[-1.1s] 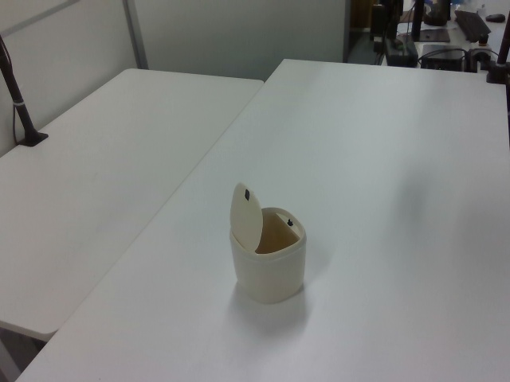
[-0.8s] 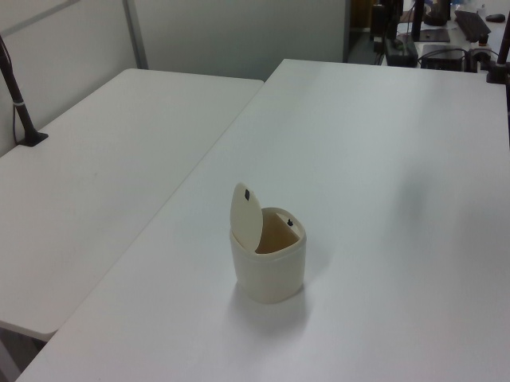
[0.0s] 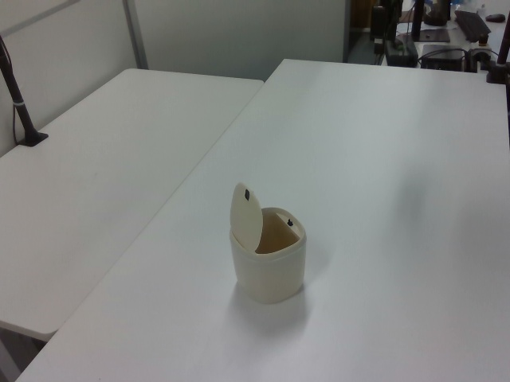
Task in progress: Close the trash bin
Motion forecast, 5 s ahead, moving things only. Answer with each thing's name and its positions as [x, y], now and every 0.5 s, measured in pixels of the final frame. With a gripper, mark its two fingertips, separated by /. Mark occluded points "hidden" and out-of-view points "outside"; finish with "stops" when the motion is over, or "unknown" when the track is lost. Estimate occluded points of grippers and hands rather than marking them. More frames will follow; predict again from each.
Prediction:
cream trash bin lid: [246, 217] [246, 217] [246, 217] [246, 217] [246, 217] [246, 217] [246, 217] [246, 217] [246, 217] [248, 218] [259, 220]
gripper: [391, 40]/[380, 53] [390, 40]/[380, 54] [388, 45]/[378, 58] [382, 57]/[375, 71] [363, 83]/[369, 97] [333, 120]/[337, 128] [298, 131]/[300, 135] [248, 157]/[248, 159] [239, 184]/[239, 184] [239, 189]/[239, 189] [270, 194]/[270, 194]

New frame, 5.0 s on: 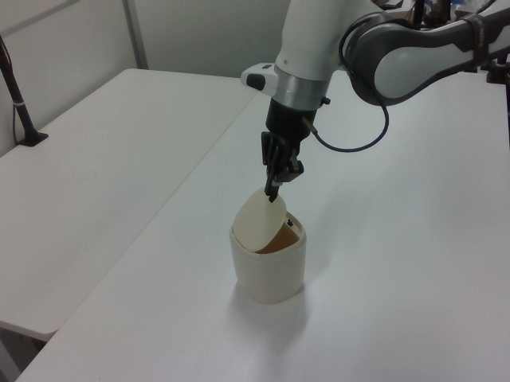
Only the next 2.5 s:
cream trash bin lid: [260, 220] [266, 227] [268, 232] stops
gripper: [270, 194]/[271, 194] [279, 211]/[279, 211] [281, 220]/[282, 221] [284, 203]/[284, 204] [328, 108]/[330, 115] [372, 61]/[365, 73]

